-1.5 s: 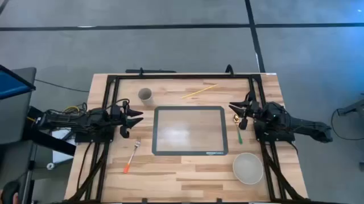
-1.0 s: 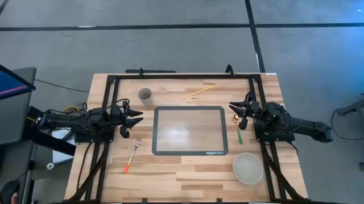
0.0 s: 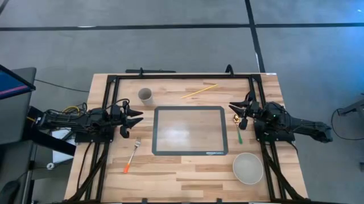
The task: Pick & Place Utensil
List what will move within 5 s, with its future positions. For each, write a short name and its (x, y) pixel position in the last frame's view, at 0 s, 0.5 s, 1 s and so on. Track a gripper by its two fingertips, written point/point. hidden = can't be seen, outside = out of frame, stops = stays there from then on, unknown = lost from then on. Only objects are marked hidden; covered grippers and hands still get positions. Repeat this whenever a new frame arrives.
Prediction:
robot's right gripper: (229, 105)/(230, 103) (229, 105)/(230, 103) (229, 105)/(230, 103) (229, 105)/(230, 103) (229, 105)/(230, 103) (229, 105)/(230, 103) (232, 109)/(232, 107) (227, 125)/(227, 122) (244, 149)/(245, 148) (257, 153)/(258, 150) (250, 153)/(253, 147)

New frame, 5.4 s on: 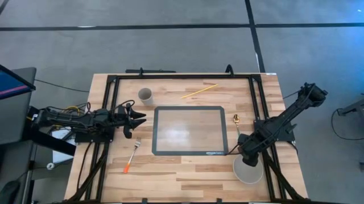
gray bowl: (248, 168) (227, 159) (204, 145) (191, 140) (188, 136) (185, 132) stops
robot's left gripper: (146, 115)/(146, 120) (146, 114)/(146, 118) (141, 109)/(141, 113) stops
robot's right gripper: (251, 155)/(253, 150) (241, 156)/(241, 155) (206, 130)/(206, 129) (197, 129)/(197, 128) (195, 127)/(195, 126) (194, 127)/(195, 125) (198, 126)/(200, 124) (214, 120)/(215, 117) (233, 125)/(234, 123) (240, 128)/(243, 127) (239, 130)/(241, 129)

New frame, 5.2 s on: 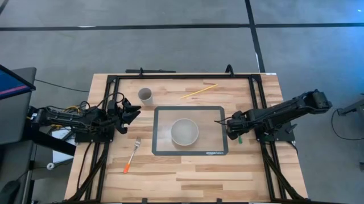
gold spoon with green handle: (238, 129) (236, 129) (234, 130) (234, 130) (234, 130) (232, 133) stops
robot's right gripper: (238, 131)/(241, 129) (236, 131)/(239, 130) (235, 131)/(238, 130) (234, 131)/(237, 131) (234, 132)/(237, 132) (230, 134)/(230, 134) (224, 131)/(224, 131) (230, 134)/(233, 131) (232, 135)/(235, 132) (231, 135)/(233, 133) (232, 135)/(232, 134)

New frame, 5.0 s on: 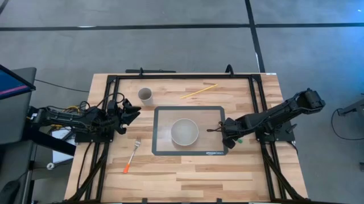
gold spoon with green handle: (230, 132) (230, 132) (218, 130) (204, 132) (197, 133) (194, 135) (193, 136) (191, 136) stops
robot's left gripper: (141, 108)/(140, 113) (141, 108)/(140, 113) (141, 107)/(140, 111) (152, 113)/(152, 115) (168, 136)/(168, 136) (173, 133)/(173, 133) (177, 135)/(177, 135) (177, 135)/(177, 135) (177, 134)/(177, 134) (171, 128)/(171, 128) (168, 125)/(168, 125)
robot's right gripper: (232, 135)/(232, 134) (231, 134)/(231, 134) (219, 131)/(219, 131) (205, 136)/(205, 136) (198, 134)/(198, 134) (196, 138)/(196, 138) (195, 137)/(195, 137) (192, 138)/(193, 136) (192, 134)/(193, 132) (193, 116)/(193, 113) (193, 120)/(193, 118)

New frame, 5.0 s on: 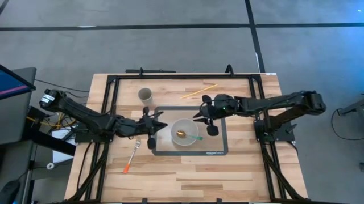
fork with orange handle: (133, 155) (133, 155) (133, 155) (133, 155) (132, 157) (157, 150) (172, 147) (175, 142) (178, 138) (181, 138) (183, 137)
robot's left gripper: (168, 125)/(168, 125) (155, 140)/(156, 143) (133, 154)/(136, 156) (131, 155)/(133, 157) (133, 157)/(133, 157) (158, 148)/(158, 148) (172, 149)/(172, 149) (175, 142)/(176, 142) (177, 148)/(177, 148) (179, 143)/(179, 143) (180, 143)/(180, 142)
robot's right gripper: (193, 120)/(193, 118) (192, 127)/(192, 125) (191, 125)/(191, 123) (191, 126)/(191, 123) (191, 126)/(191, 123) (191, 125)/(190, 123) (192, 126)/(192, 123) (194, 129)/(194, 126) stops

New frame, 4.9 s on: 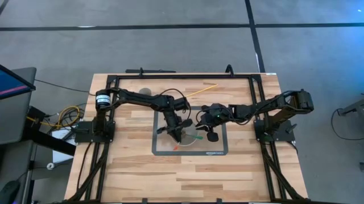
gray cup: (146, 96) (146, 96) (146, 96) (146, 96) (146, 96) (146, 96) (146, 96) hidden hidden (162, 108) (159, 113)
robot's left gripper: (179, 143)/(180, 143) (181, 142)/(181, 141) (181, 140)/(184, 139) (182, 137)/(184, 136) (173, 117)/(173, 120) (161, 112)/(161, 116) (153, 94)/(155, 97) (149, 99)/(151, 102) (152, 98)/(152, 99) (166, 114)/(166, 114) (162, 116)/(162, 116)
robot's right gripper: (196, 130)/(195, 127) (196, 130)/(195, 127) (196, 130)/(195, 127) (196, 130)/(195, 127) (193, 127)/(193, 125) (206, 111)/(206, 108) (206, 101)/(206, 99) stops

